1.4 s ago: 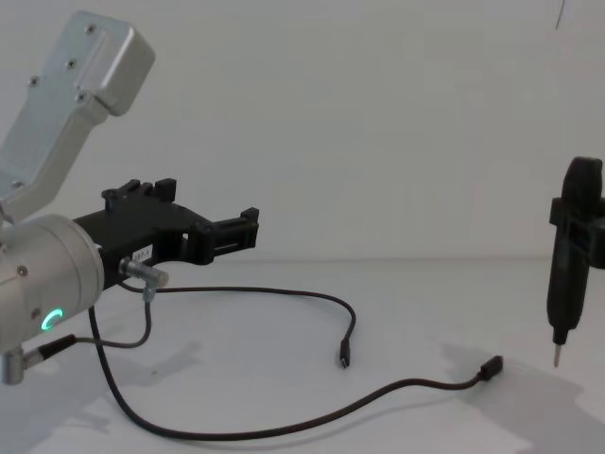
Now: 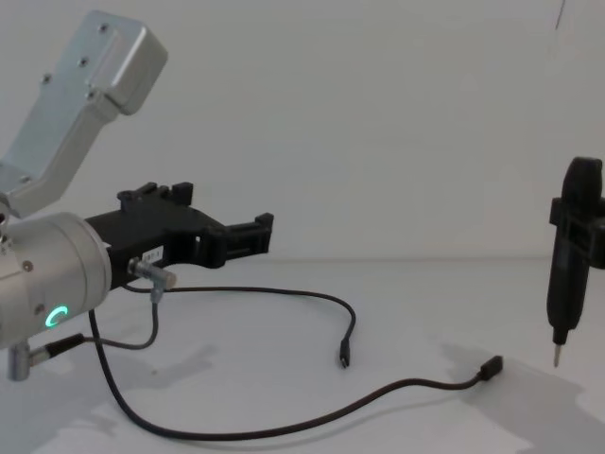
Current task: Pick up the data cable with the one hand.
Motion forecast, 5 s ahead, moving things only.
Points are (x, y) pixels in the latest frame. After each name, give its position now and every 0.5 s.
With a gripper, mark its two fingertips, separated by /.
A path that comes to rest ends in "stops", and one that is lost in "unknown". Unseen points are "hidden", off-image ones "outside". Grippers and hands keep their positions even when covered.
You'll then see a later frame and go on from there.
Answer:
black data cable: (267, 375) (267, 375) (267, 375) (267, 375) (267, 375) (267, 375) (267, 375) (269, 377) (269, 376) (261, 366) (251, 355)
black test pen: (573, 252) (573, 252) (573, 252) (573, 252) (573, 252) (573, 252) (573, 252) (573, 252) (572, 245) (559, 183) (539, 136)
left gripper: (183, 195)/(265, 233) (228, 232)/(303, 268) (274, 268)/(341, 303) (312, 300)/(375, 336) (341, 323)/(403, 367) (369, 345)/(431, 397) (389, 365)/(438, 408) (403, 383)/(430, 407) (411, 395)/(423, 405) (400, 377)/(408, 384) (383, 352)/(390, 359)
right gripper: (557, 212)/(576, 220) (557, 212)/(576, 220) (557, 212)/(576, 220) (557, 212)/(576, 220) (557, 212)/(576, 220) (557, 212)/(576, 220) (557, 212)/(576, 220) (557, 212)/(576, 220) (556, 205)/(575, 213) (545, 141)/(562, 148) (527, 93)/(544, 99)

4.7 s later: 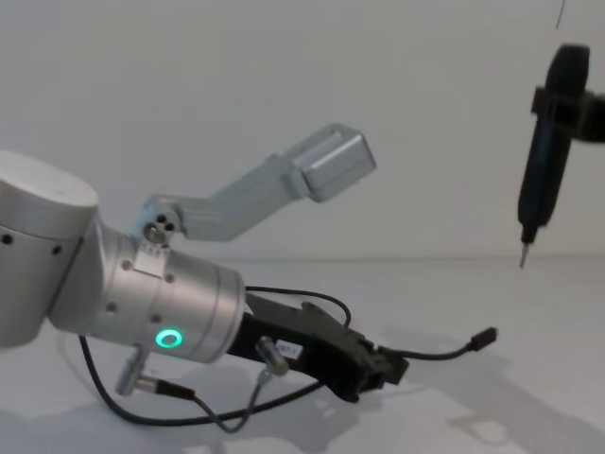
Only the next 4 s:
black data cable: (255, 360) (248, 351) (242, 344) stops
black test pen: (551, 146) (532, 130) (516, 130) (509, 150) (505, 164) (501, 175) (500, 178) (498, 181) (495, 182)
left gripper: (391, 364)/(399, 371) (377, 344)/(385, 351) (368, 330)/(375, 337) (365, 328)/(374, 334) stops
right gripper: (539, 101)/(555, 108) (519, 87)/(536, 92) (503, 88)/(520, 92) (496, 108)/(511, 112) (493, 123)/(507, 127) (489, 134)/(503, 139) (487, 138)/(502, 142) (485, 140)/(500, 145) (482, 142)/(496, 147)

